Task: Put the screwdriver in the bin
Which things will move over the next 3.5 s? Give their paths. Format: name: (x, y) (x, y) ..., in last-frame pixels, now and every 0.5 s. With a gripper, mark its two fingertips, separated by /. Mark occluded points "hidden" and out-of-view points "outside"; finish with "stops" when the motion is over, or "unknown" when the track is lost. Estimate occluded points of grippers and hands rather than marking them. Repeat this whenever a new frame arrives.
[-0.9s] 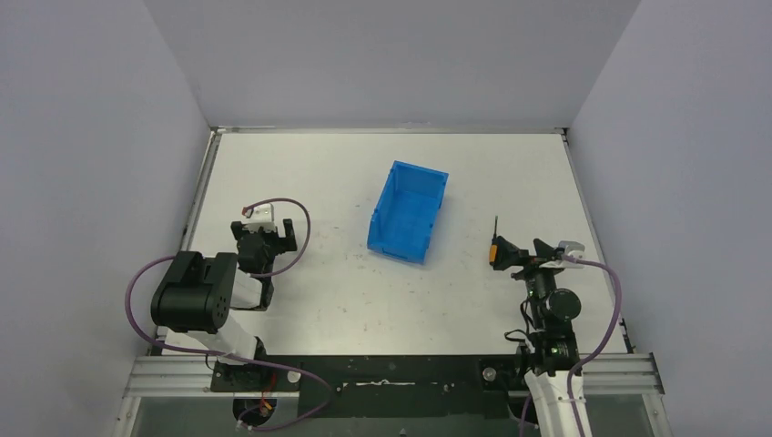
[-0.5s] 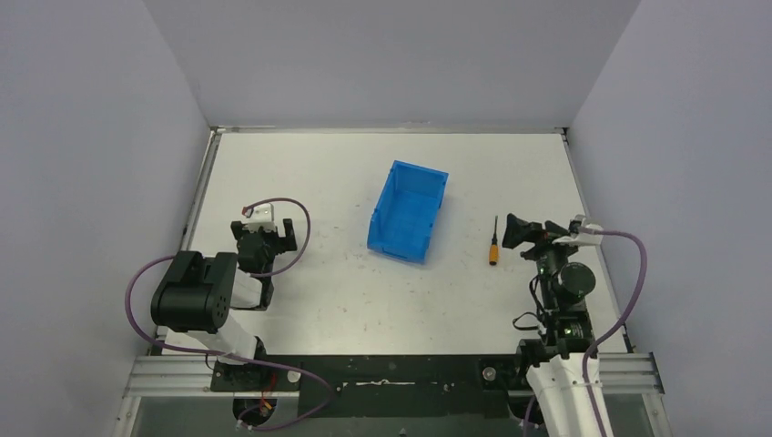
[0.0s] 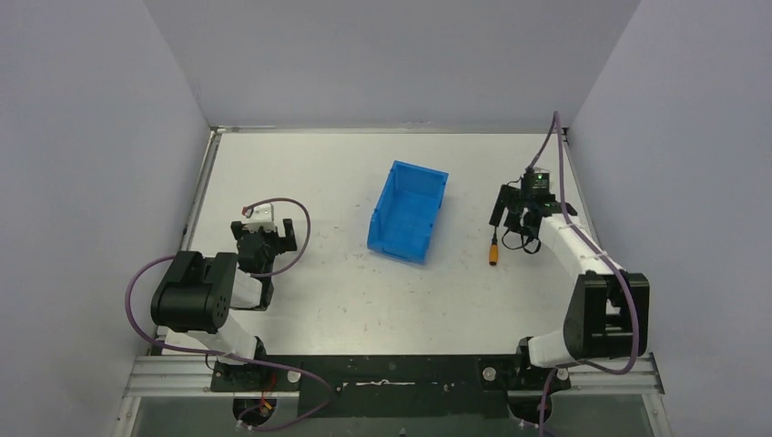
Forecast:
orange-handled screwdriver: (493, 244) (493, 244) (476, 174) (431, 186) (409, 213) (408, 219) stops
right gripper: (492, 223)/(514, 229) (489, 244)/(501, 245) (470, 181)/(481, 183) (425, 193)/(436, 194) (403, 217)/(416, 217) (420, 221)/(444, 223) (447, 222)/(486, 226) (474, 222)/(528, 229)

